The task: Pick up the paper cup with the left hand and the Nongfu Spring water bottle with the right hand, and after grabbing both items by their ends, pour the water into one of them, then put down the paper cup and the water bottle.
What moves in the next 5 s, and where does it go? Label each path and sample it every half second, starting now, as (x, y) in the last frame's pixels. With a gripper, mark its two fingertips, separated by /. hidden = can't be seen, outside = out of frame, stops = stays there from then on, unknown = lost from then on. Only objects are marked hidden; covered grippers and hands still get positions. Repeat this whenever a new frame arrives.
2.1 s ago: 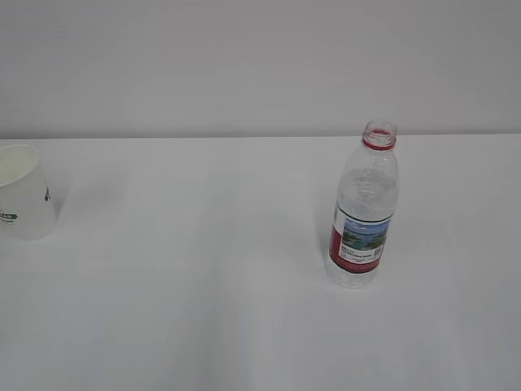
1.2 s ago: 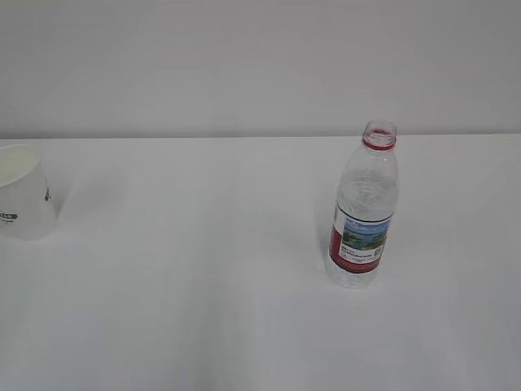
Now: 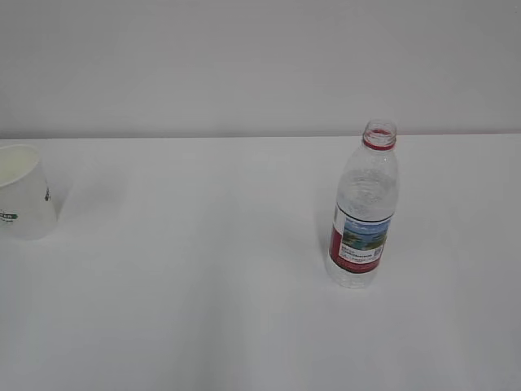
robot's right gripper: outside outside outside outside outside outside outside outside outside (518, 49)/outside (496, 61)/outside

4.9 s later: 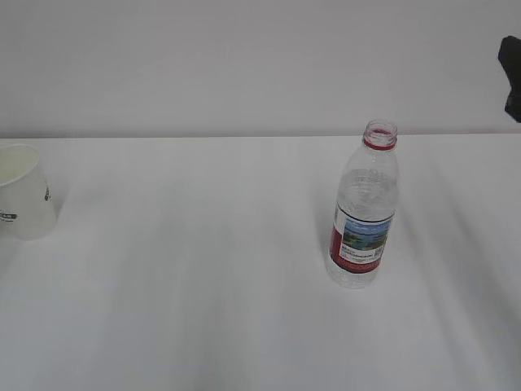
robot's right gripper: (502, 57)/outside (482, 74)/outside (473, 96)/outside (484, 136)/outside (470, 220)/outside (449, 256)/(497, 230) (436, 273)/(480, 243) (415, 295)/(453, 259) (394, 293)/(431, 257) (379, 279)/(415, 249) (364, 269)/(397, 240)

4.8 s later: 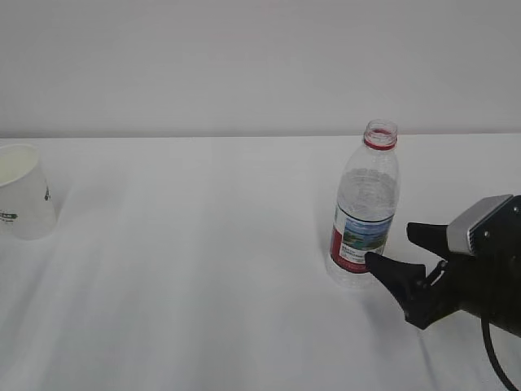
clear plastic water bottle: (364, 208) (364, 208) (365, 205) (366, 203) (367, 201) (365, 200) (362, 198) (381, 190) (400, 181) (451, 183) (484, 185)
robot's right gripper: (369, 269)/(403, 240) (356, 260)/(388, 231) (344, 256)/(374, 229) (335, 237)/(364, 210) (330, 241)/(357, 216) (328, 243)/(352, 220) (328, 244)/(348, 223) (333, 236)/(353, 214) (352, 230)/(377, 209) (400, 234)/(432, 213) (436, 235)/(474, 218)

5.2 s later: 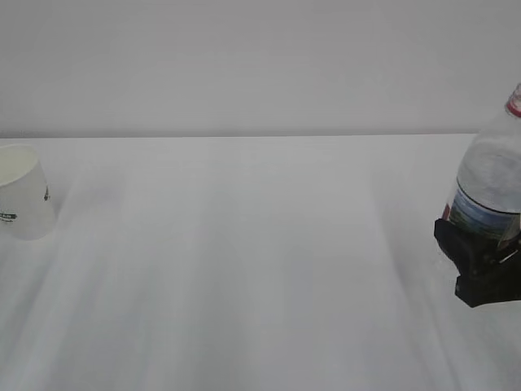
robot's left gripper: outside outside/(5, 259) outside/(20, 236) outside/(36, 227) (1, 230)/(46, 228) (6, 220)/(51, 221) (11, 212)/(55, 212) (15, 195)/(58, 196) (16, 191)/(57, 192) (17, 194)/(55, 195) (22, 194)/(59, 195)

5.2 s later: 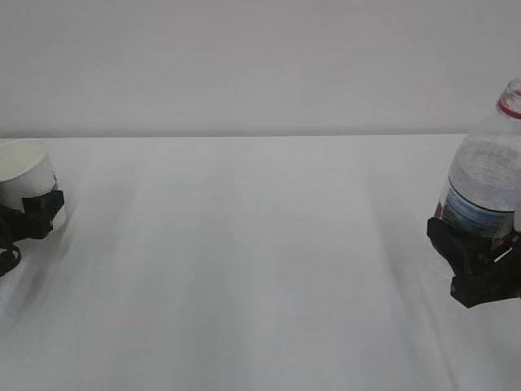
clear plastic water bottle: (483, 184) (483, 184) (481, 193) (480, 202) (477, 210) (472, 214) stops
white paper cup: (26, 186) (16, 181) (17, 198) (17, 214) (31, 232) (60, 250) (85, 269) (106, 276) (141, 266) (211, 272) (279, 290)
robot's left gripper: (22, 195)/(59, 196) (14, 195)/(52, 199) (7, 213)/(47, 221) outside/(41, 235) (29, 237)/(64, 254) (77, 256)/(106, 284) (105, 271)/(130, 307) (129, 285)/(149, 330) (148, 262)/(167, 308) (229, 269)/(244, 325) (290, 287)/(308, 351)
robot's right gripper: (430, 234)/(467, 216) (430, 234)/(467, 216) (430, 235)/(466, 216) (426, 247)/(462, 227) (427, 261)/(462, 240) (422, 265)/(456, 243) (418, 268)/(452, 244) stops

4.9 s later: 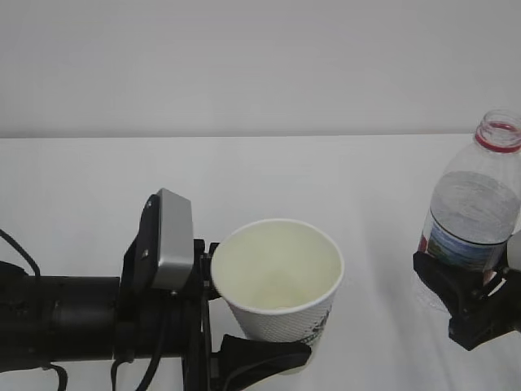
clear plastic water bottle: (470, 216) (469, 216) (463, 220) (456, 213) (451, 186) (457, 163) (448, 150) (427, 137) (415, 129) (410, 118) (405, 119)
white paper cup: (278, 292) (284, 283) (284, 285) (286, 292) (286, 292) (286, 292) (286, 293) (287, 295) (287, 296) (288, 299) (289, 302)
robot's left gripper: (286, 290)/(303, 354) (291, 282)/(309, 341) (292, 285)/(310, 343) (294, 292)/(310, 351) (294, 292)/(310, 351) (294, 292)/(310, 351) (294, 294)/(310, 354) (295, 296)/(311, 356) (295, 296)/(311, 356) (297, 301)/(312, 363) (299, 302)/(313, 366)
robot's right gripper: (418, 268)/(451, 245) (417, 268)/(450, 245) (412, 274)/(444, 248) (406, 264)/(437, 237) (397, 241)/(427, 212) (408, 225)/(439, 191) (403, 213)/(432, 175) (399, 199)/(424, 156) (394, 193)/(415, 145) (395, 165)/(413, 115) (396, 160)/(410, 108)

